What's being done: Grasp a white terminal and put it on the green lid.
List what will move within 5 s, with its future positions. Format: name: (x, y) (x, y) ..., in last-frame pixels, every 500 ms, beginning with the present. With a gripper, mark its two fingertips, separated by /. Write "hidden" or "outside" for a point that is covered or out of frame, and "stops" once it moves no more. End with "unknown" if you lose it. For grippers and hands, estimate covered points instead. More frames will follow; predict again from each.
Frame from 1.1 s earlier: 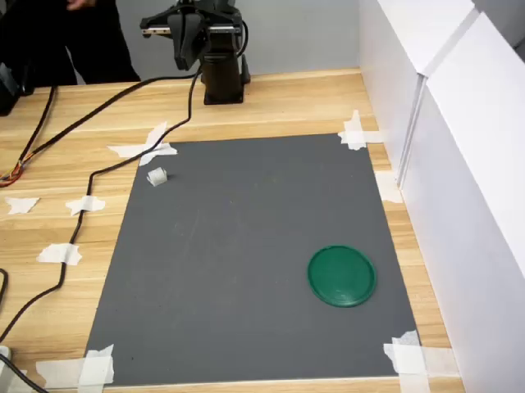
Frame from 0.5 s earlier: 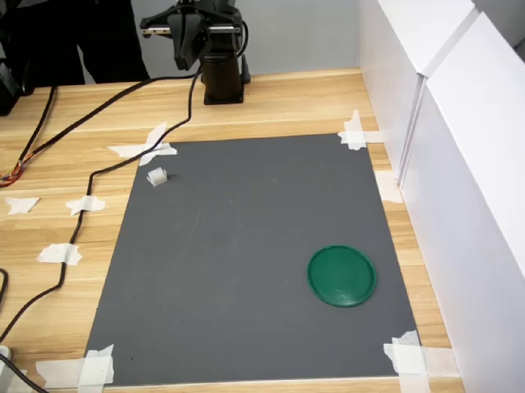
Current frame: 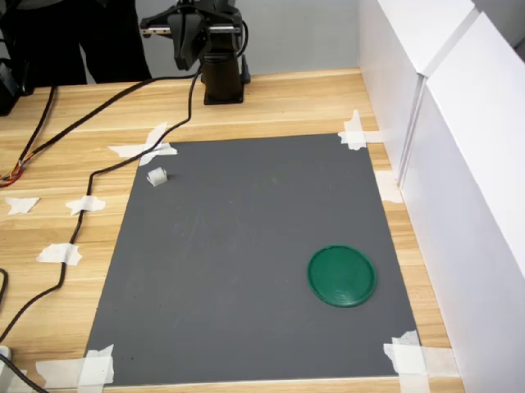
gripper: (185, 68)/(185, 68) (194, 73)/(194, 73) (201, 60)/(201, 60) (191, 58)/(172, 58) (208, 73)/(157, 75) (218, 95)/(170, 102) (204, 119)/(150, 124) (157, 124)/(104, 126) (167, 146)/(120, 155) (173, 165)/(130, 176) (174, 169)/(132, 178)

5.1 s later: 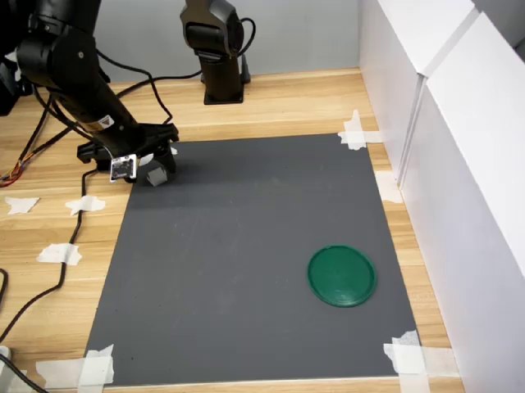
white terminal: (157, 177) (157, 177) (157, 178) (190, 182) (224, 186) (258, 191) (320, 247) (331, 266) stops
gripper: (176, 168)/(134, 178) (179, 169)/(138, 180) (169, 174)/(149, 179) (166, 172)/(148, 177) (186, 162)/(165, 169) (262, 182)/(241, 194) (332, 251)/(314, 266) (344, 254)/(319, 277) (349, 235)/(308, 263) (183, 136)/(182, 136) (178, 95)/(178, 95)

